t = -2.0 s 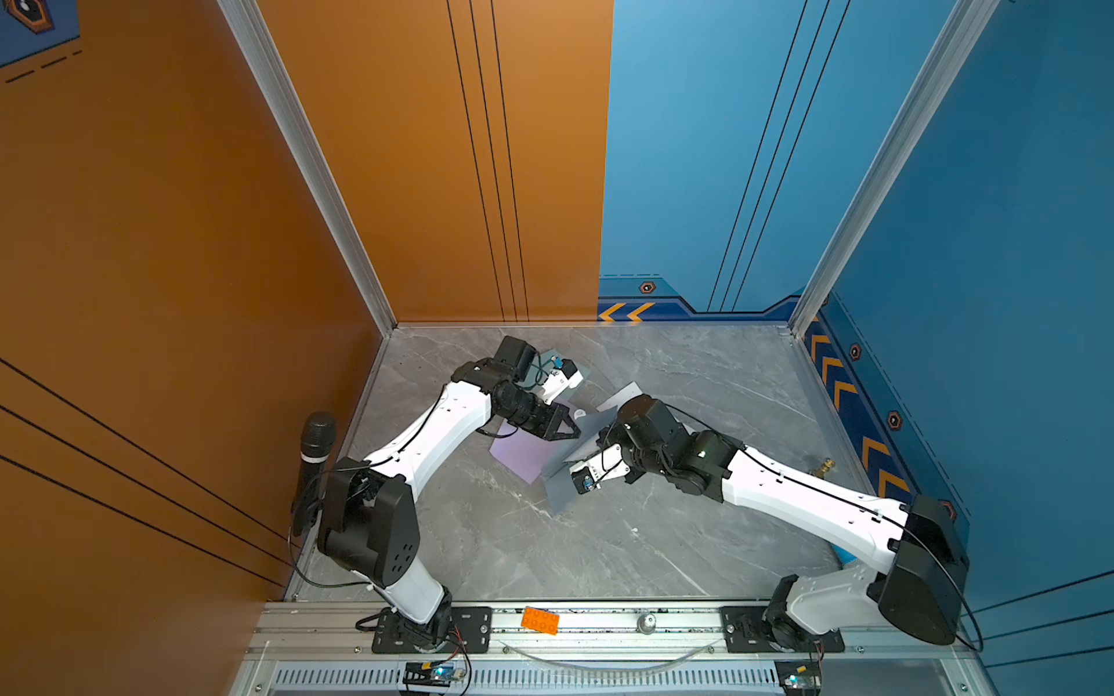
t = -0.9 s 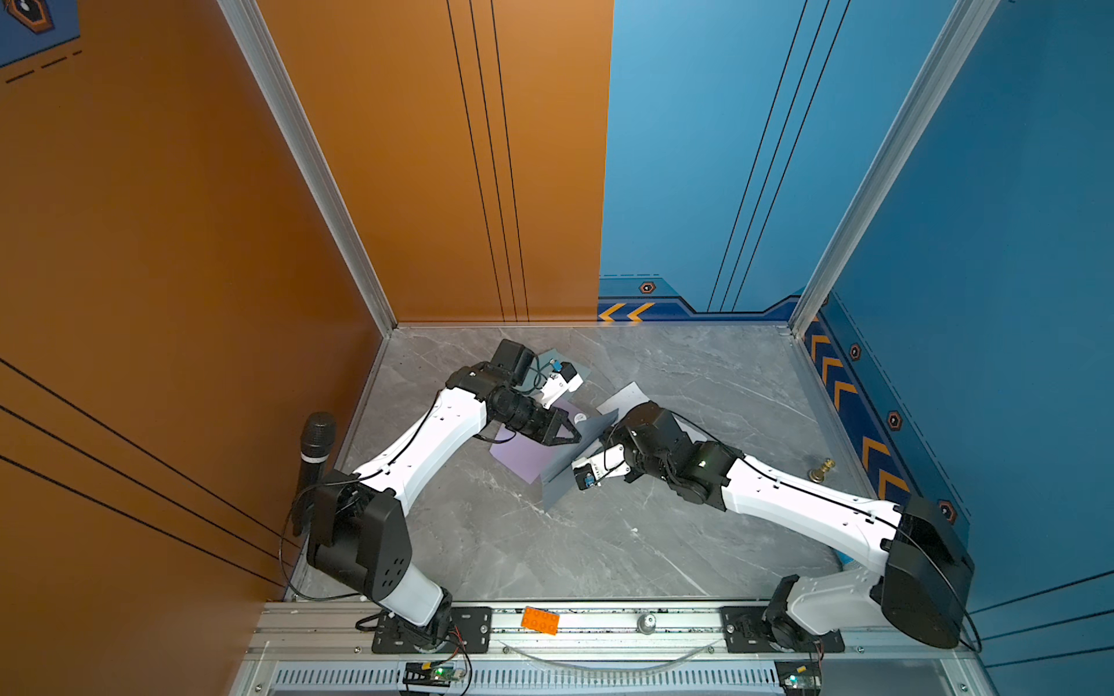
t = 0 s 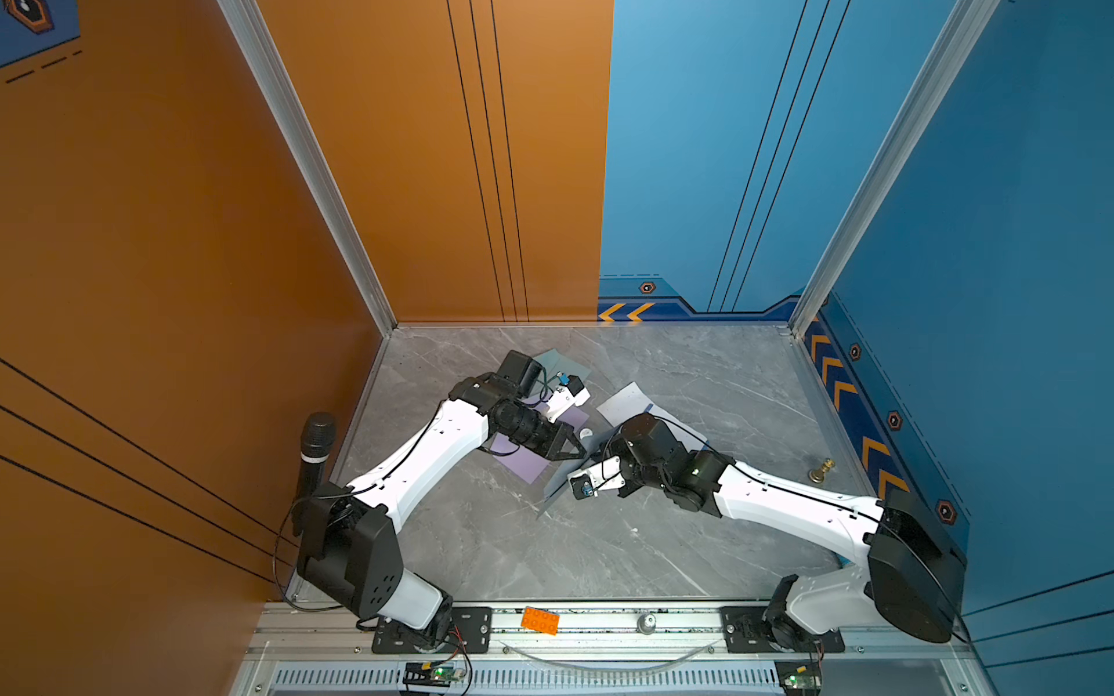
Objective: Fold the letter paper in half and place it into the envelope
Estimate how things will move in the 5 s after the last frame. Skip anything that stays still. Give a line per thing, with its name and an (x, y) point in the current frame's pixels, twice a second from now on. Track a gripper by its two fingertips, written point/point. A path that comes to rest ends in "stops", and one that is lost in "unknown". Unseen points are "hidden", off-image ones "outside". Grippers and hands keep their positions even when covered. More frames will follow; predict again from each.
grey envelope: (578, 461) (571, 470) (570, 472) (569, 475) (568, 478) (569, 483) (572, 489) (580, 490) (595, 493) (591, 496) (581, 496)
robot's left gripper: (584, 455)/(585, 456) (588, 460)/(588, 460) (587, 462)/(587, 462) (586, 462)/(586, 462) (583, 465)/(584, 465) (582, 469)/(582, 469) (578, 482)/(578, 482) (586, 473)/(586, 473) (589, 474)/(589, 474) (578, 473)/(578, 473) (568, 474)/(569, 474)
robot's right gripper: (593, 456)/(593, 456) (585, 458)/(585, 458) (582, 460)/(582, 460) (578, 461)/(578, 460) (572, 470)/(572, 468) (578, 487)/(575, 473) (583, 491)/(580, 474) (596, 489)/(594, 471) (625, 474)/(628, 463) (617, 482)/(617, 482) (603, 495)/(603, 495)

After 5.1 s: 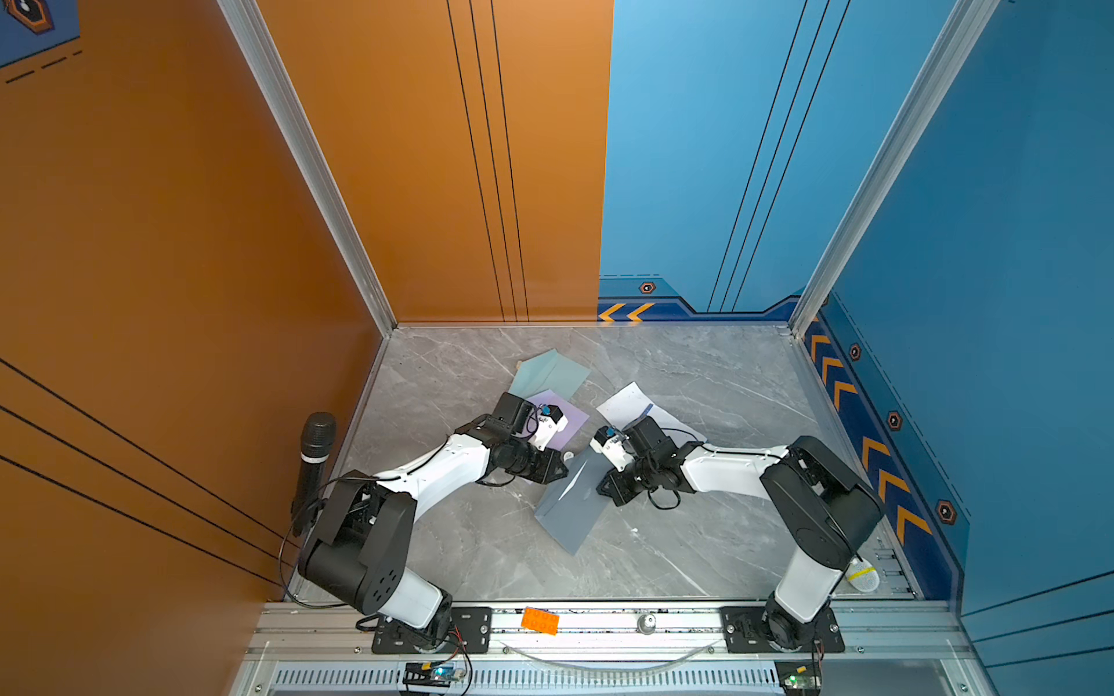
robot's left gripper: (564, 473)/(566, 473) (518, 452)/(523, 453) (530, 472)/(532, 472) (554, 469)/(556, 469) (575, 481)/(575, 481) (579, 479)/(579, 479) (575, 479)/(575, 479) (568, 475)/(568, 475) (561, 487)/(562, 487) (578, 481)/(578, 481) (567, 477)/(567, 477)

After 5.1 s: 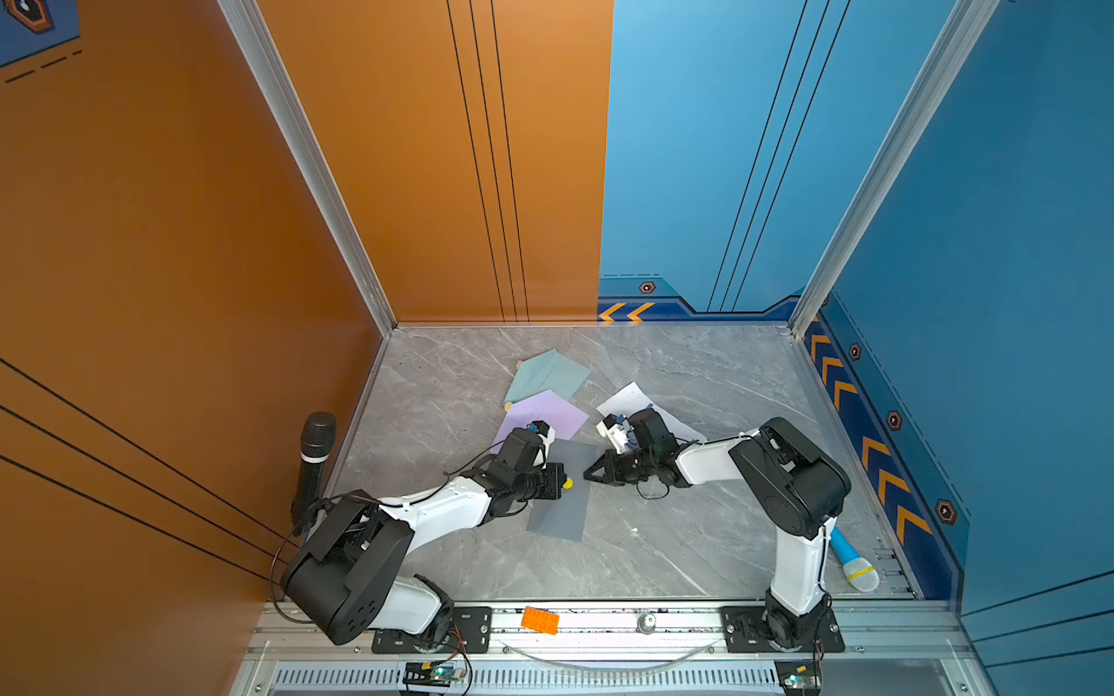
blue-bordered letter paper: (667, 440) (667, 440) (667, 440) (667, 440) (667, 440) (665, 442) (654, 446) (648, 450) stops
robot's left gripper: (565, 479)/(565, 479) (573, 484)/(573, 484) (571, 483)/(572, 483) (582, 444)/(586, 444) (611, 431)/(615, 431) (619, 433)/(624, 432) (617, 435)/(624, 435) (604, 444)/(611, 444) (600, 443)/(609, 443) (599, 442)/(613, 442) (608, 442)/(622, 443)
robot's right gripper: (587, 476)/(587, 476) (587, 474)/(587, 474) (587, 474)/(587, 474) (603, 444)/(608, 444) (671, 425)/(679, 429) (664, 453)/(674, 455) (651, 459)/(661, 460) (647, 464)/(656, 464) (645, 470)/(656, 470) (656, 469)/(667, 471) (662, 475)/(672, 476)

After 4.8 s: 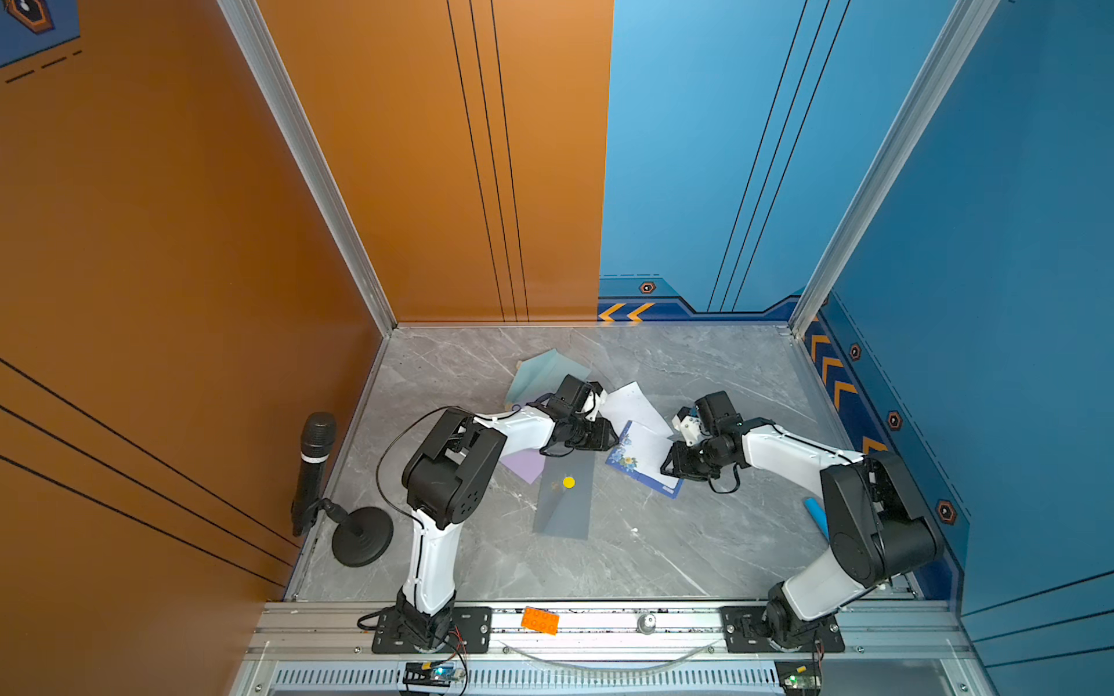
robot's left gripper: (605, 442)/(618, 442) (611, 443)/(624, 444) (619, 447)/(632, 448) (629, 455)/(642, 456) (629, 457)/(642, 458) (625, 451)/(635, 450) (623, 448)/(628, 447) (619, 450)/(622, 450) (616, 447)/(619, 447) (622, 449)/(622, 449) (634, 456)/(635, 456)

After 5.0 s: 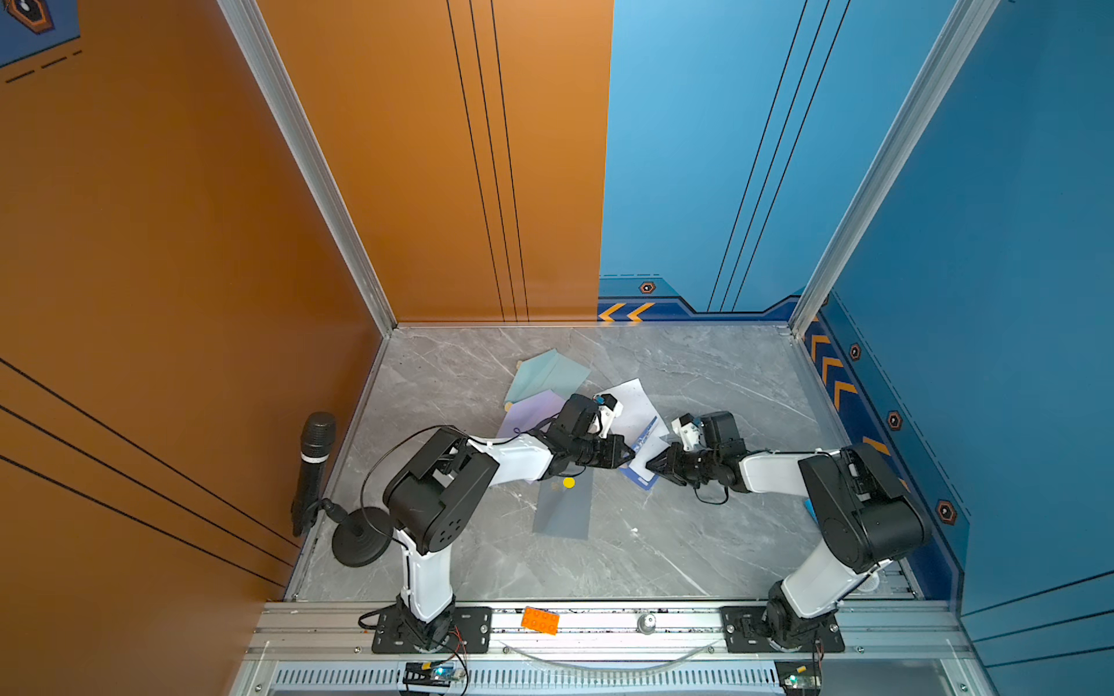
robot's left gripper: (634, 456)/(635, 456) (643, 463)/(643, 463) (634, 470)/(634, 470) (640, 465)/(640, 465) (640, 466)/(640, 466) (642, 470)/(642, 470) (640, 471)/(640, 471) (639, 471)/(639, 471) (642, 469)/(643, 469) stops
robot's right gripper: (648, 467)/(651, 469) (643, 463)/(646, 465) (644, 462)/(648, 464) (646, 463)/(648, 464) (649, 465)/(651, 466) (650, 467)/(651, 468) (649, 467)/(650, 467) (654, 462)/(655, 463) (688, 429)/(690, 431) (673, 427)/(675, 428) (670, 440)/(672, 441)

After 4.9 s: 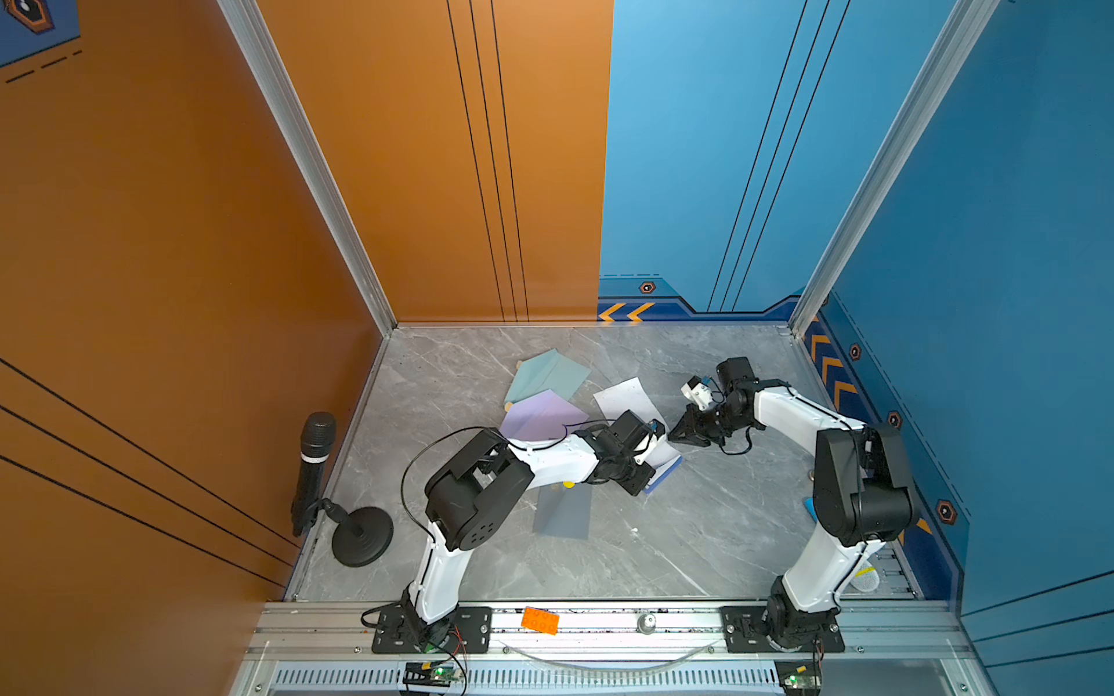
blue-bordered letter paper: (656, 468) (665, 477) (673, 486) (674, 489) (678, 490) stops
robot's left gripper: (645, 477)/(645, 477) (648, 482)/(649, 482) (660, 493)/(660, 493) (653, 499)/(653, 499) (660, 499)/(660, 500) stops
robot's right gripper: (669, 438)/(672, 439) (680, 448)/(682, 449) (677, 460)/(680, 461) (666, 471)/(668, 473) (671, 469)/(673, 470) (665, 477)/(668, 478) (649, 477)/(651, 479) (664, 472)/(666, 474) (691, 474)/(694, 475) (719, 469)/(723, 471) (707, 486)/(717, 493)

